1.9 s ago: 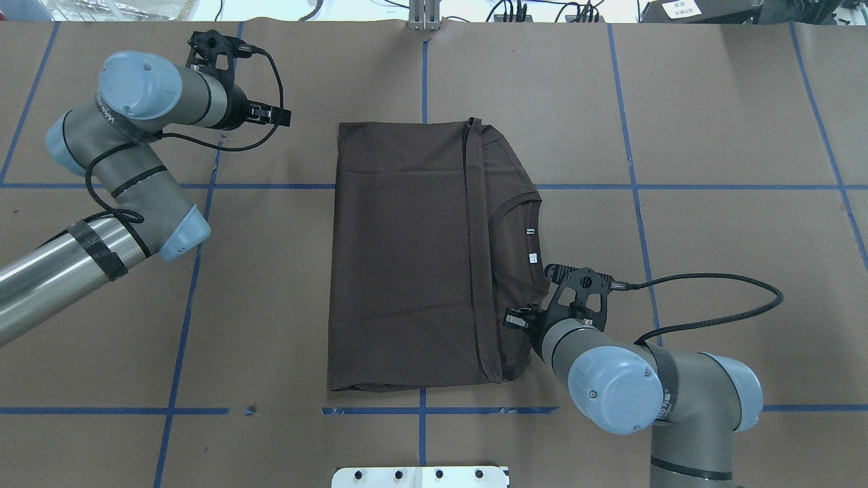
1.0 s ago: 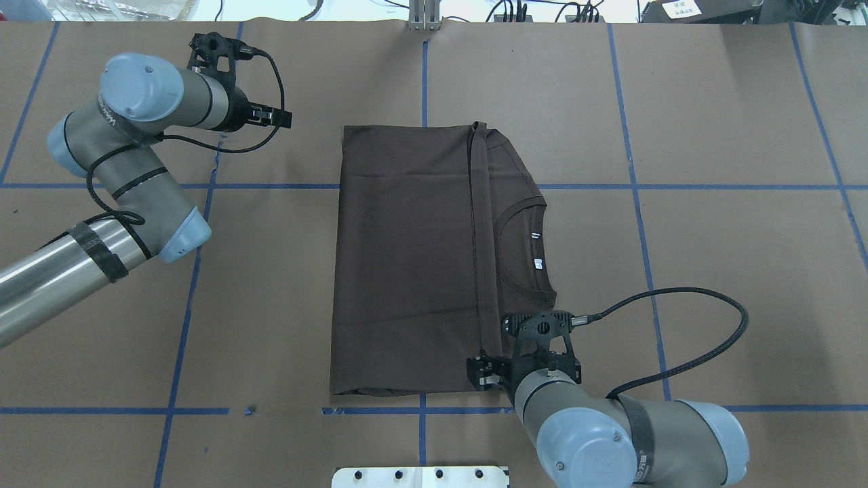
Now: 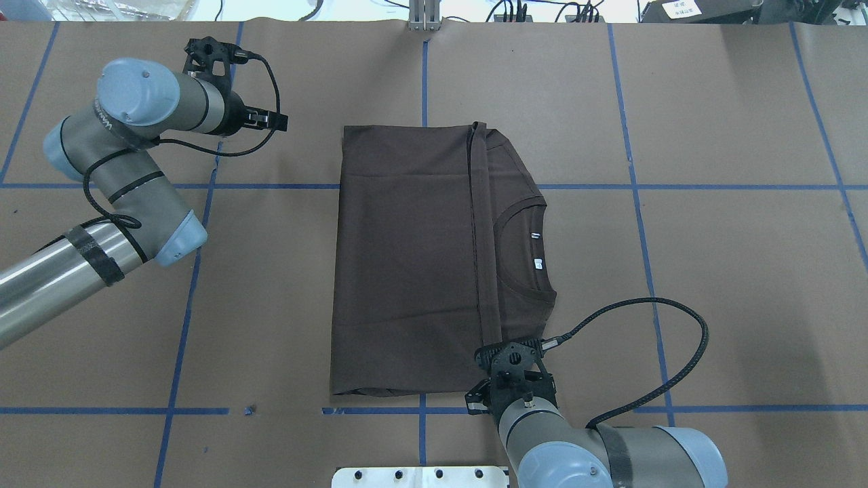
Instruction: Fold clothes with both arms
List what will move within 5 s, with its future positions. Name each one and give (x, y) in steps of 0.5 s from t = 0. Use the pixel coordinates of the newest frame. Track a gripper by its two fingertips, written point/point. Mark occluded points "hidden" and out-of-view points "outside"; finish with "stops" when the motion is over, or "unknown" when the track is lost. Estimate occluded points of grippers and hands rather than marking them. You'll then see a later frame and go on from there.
robot's left gripper: (239, 118)/(283, 125) (240, 119)/(284, 126) (240, 120)/(284, 127) (240, 120)/(283, 128) (245, 120)/(288, 127) (280, 181)/(323, 178) (312, 310)/(355, 295) (341, 376)/(364, 365) (349, 388)/(366, 380) (352, 397)/(370, 388) (351, 401)/(371, 392)
robot's right gripper: (495, 374)/(502, 373) (498, 370)/(499, 369) (527, 369)/(528, 369) (538, 380)/(539, 379) (512, 374)/(543, 374) (496, 350)/(548, 356) (507, 329)/(557, 342) stops

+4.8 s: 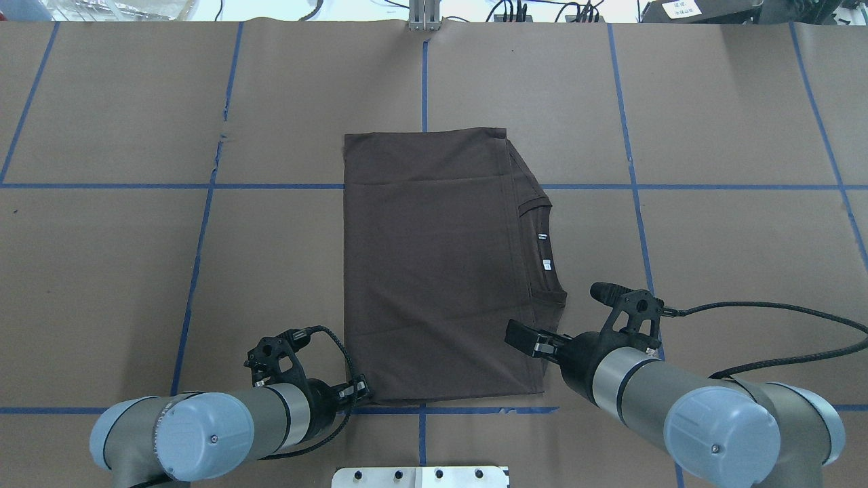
robot's left gripper: (351, 398)/(370, 390) (352, 405)/(373, 396) (361, 401)/(367, 398) (364, 399)/(365, 398) stops
robot's right gripper: (511, 326)/(560, 340) (511, 326)/(561, 339) (512, 326)/(561, 340) (505, 322)/(546, 341) (508, 337)/(546, 354) (512, 353)/(549, 368) (514, 354)/(551, 369) (515, 355)/(550, 371) (521, 359)/(539, 368) (527, 362)/(529, 363) (519, 356)/(521, 357)

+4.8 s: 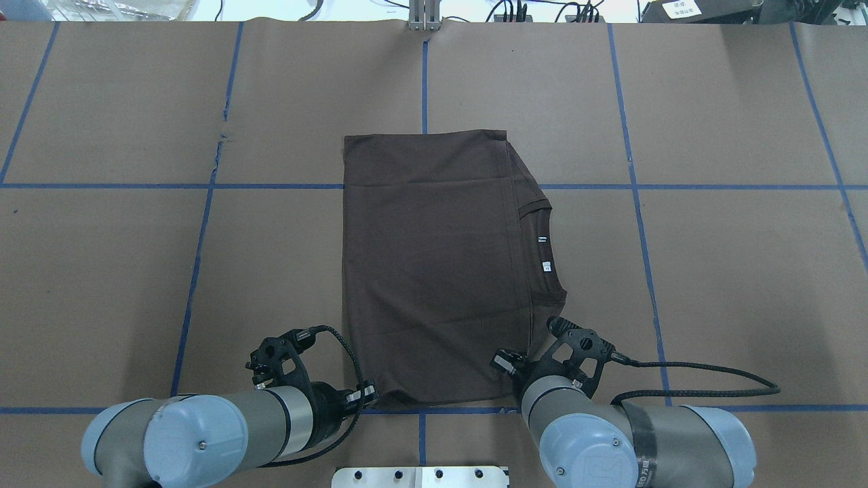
dark brown T-shirt: (445, 270) (438, 277) (431, 284) (425, 291) (426, 289) stops
robot's left gripper: (372, 398)/(373, 398) (346, 426)/(347, 425) (338, 379)/(339, 378) (334, 266)/(335, 265) (331, 236)/(332, 235) (328, 237)/(329, 237) (325, 237)/(330, 236) (296, 230)/(343, 226) stops
robot's right gripper: (521, 359)/(523, 360) (533, 370)/(535, 371) (524, 355)/(526, 356) (502, 277)/(504, 279) (488, 242)/(490, 243) (488, 238)/(489, 239) (489, 232)/(494, 235) (459, 229)/(502, 245) (437, 275)/(488, 284) (446, 286)/(496, 288) (461, 258)/(509, 260)

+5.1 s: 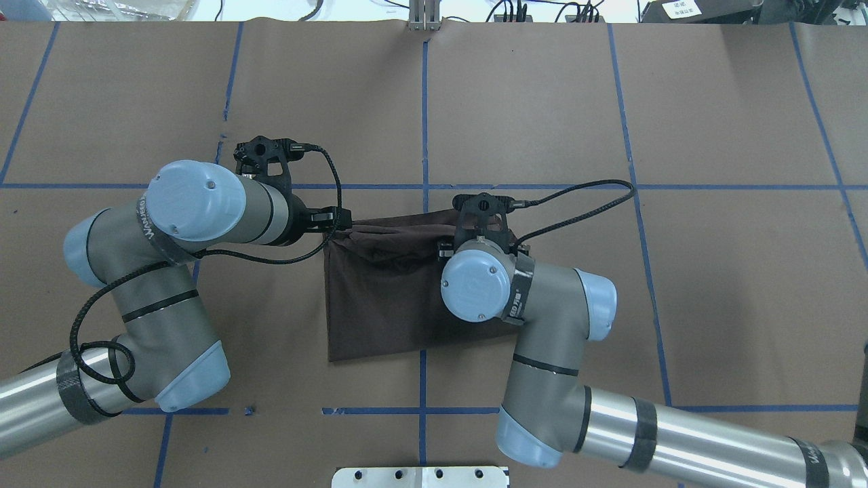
dark brown T-shirt: (430, 283) (430, 281) (430, 281) (430, 281) (430, 281) (430, 281) (424, 275) (412, 262) (403, 253) stops
robot's left gripper: (292, 227)/(342, 224) (293, 226)/(344, 223) (303, 231)/(353, 228) (325, 252)/(374, 250) (340, 264)/(387, 261) (352, 264)/(382, 260) (347, 239)/(366, 236) (327, 195)/(332, 194) (312, 166)/(323, 165) (284, 157)/(331, 158) (219, 159)/(268, 170)
robot's right gripper: (460, 247)/(509, 250) (469, 181)/(515, 187) (493, 139)/(540, 146) (499, 138)/(547, 144) (500, 138)/(548, 145) (502, 140)/(550, 147) (503, 141)/(551, 147) (503, 141)/(551, 148) (502, 141)/(550, 148) (515, 145)/(563, 151) (605, 133)/(656, 128)

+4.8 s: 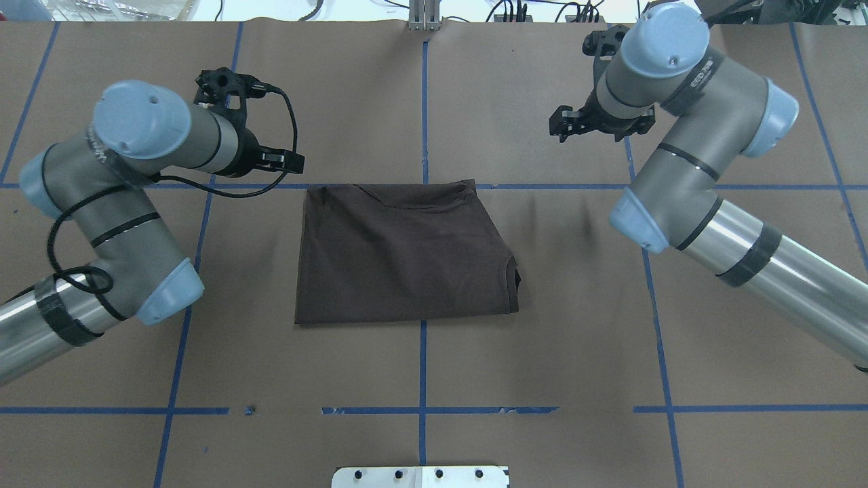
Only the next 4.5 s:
robot's left gripper: (248, 160)/(297, 167) (150, 153)/(200, 170) outside/(31, 167) outside outside outside outside stops
robot's right gripper: (564, 138)/(615, 137) (706, 135)/(759, 122) outside outside outside stops

